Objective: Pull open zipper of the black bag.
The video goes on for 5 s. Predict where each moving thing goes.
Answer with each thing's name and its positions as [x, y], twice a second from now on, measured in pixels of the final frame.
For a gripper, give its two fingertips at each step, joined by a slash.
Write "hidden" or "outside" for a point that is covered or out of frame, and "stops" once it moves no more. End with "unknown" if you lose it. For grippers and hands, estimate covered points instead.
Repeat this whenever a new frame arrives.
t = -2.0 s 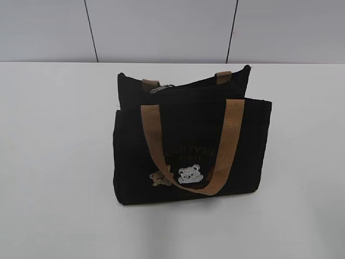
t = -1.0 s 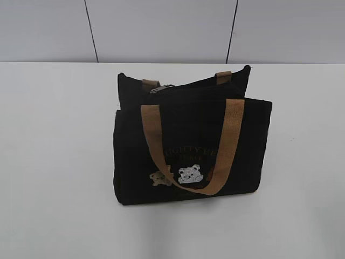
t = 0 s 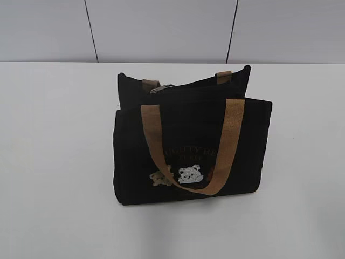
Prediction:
left gripper: outside outside outside outside [70, 90]/[58, 66] [98, 85]/[94, 65] [119, 87]/[118, 69] [135, 94]/[133, 78] [134, 90]/[132, 78] [133, 87]/[130, 78] [133, 85]/[129, 78]
right gripper: outside outside outside outside [344, 33]/[341, 23] [263, 27]/[259, 15] [204, 12]/[198, 3] [181, 24]/[175, 14] [172, 44]/[166, 32] [163, 64]/[158, 50] [159, 79]/[154, 63]

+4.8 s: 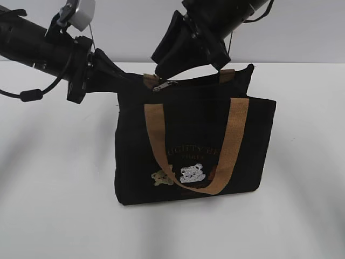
black tote bag with brown straps: [191, 138] [191, 138] [191, 138] [190, 139] [190, 139] [191, 139] [193, 137] stops
left gripper: [133, 85]/[129, 78] [133, 85]/[129, 78] [132, 85]/[129, 78] [132, 86]/[129, 79] [132, 86]/[128, 79] [133, 85]/[129, 78] [134, 85]/[130, 78] [134, 85]/[130, 78] [133, 86]/[130, 79] [132, 86]/[129, 79] [126, 65]/[119, 53]
right gripper: [158, 75]/[153, 59] [160, 84]/[154, 67] [161, 91]/[154, 74] [160, 94]/[154, 81] [159, 96]/[155, 89] [161, 91]/[158, 86] [170, 83]/[167, 78] [205, 75]/[202, 70] [241, 69]/[237, 64] [256, 63]/[252, 57] [264, 49]/[259, 42]

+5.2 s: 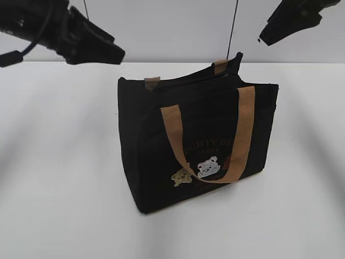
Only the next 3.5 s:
left gripper: [123, 55]/[114, 40] [12, 20]/[4, 6] outside outside outside outside outside outside
right gripper: [267, 44]/[260, 37] [319, 6]/[314, 1] outside outside outside outside outside outside

